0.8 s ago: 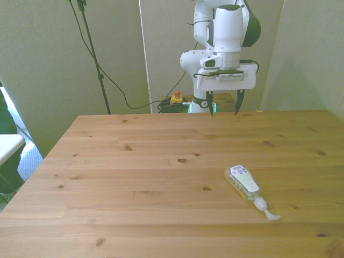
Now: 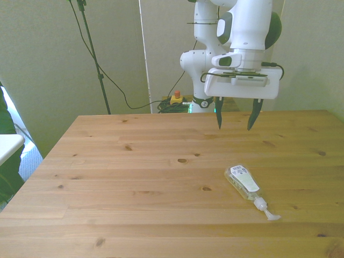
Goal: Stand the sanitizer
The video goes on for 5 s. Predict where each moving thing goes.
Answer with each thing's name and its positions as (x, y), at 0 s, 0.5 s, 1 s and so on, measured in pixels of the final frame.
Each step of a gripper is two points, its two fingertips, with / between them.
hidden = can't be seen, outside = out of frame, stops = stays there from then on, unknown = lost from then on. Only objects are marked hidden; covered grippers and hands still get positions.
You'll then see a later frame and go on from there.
clear sanitizer pump bottle: (248, 188) (248, 188) (248, 188) (248, 188) (248, 188) (248, 189) (247, 190) (250, 188) (251, 180) (246, 174) (247, 176)
robot gripper: (220, 129)/(248, 130) (233, 162)/(264, 164) (243, 193)/(278, 195) (252, 215)/(285, 214) (248, 218)/(282, 218) (248, 219)/(271, 217) (248, 219)/(262, 217) (251, 211)/(261, 210) (250, 190)/(261, 193) (244, 174)/(254, 180) (245, 166)/(255, 171)

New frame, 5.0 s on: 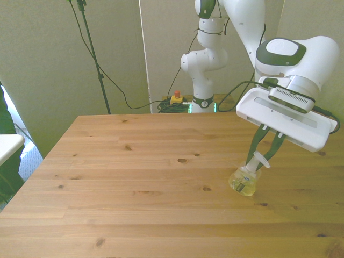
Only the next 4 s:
robot gripper: (245, 166)/(255, 171) (244, 160)/(253, 165) (243, 154)/(251, 159) (239, 152)/(255, 160) (234, 151)/(259, 163) (229, 150)/(263, 167) (245, 156)/(281, 171) (245, 140)/(278, 148) (237, 123)/(266, 124)

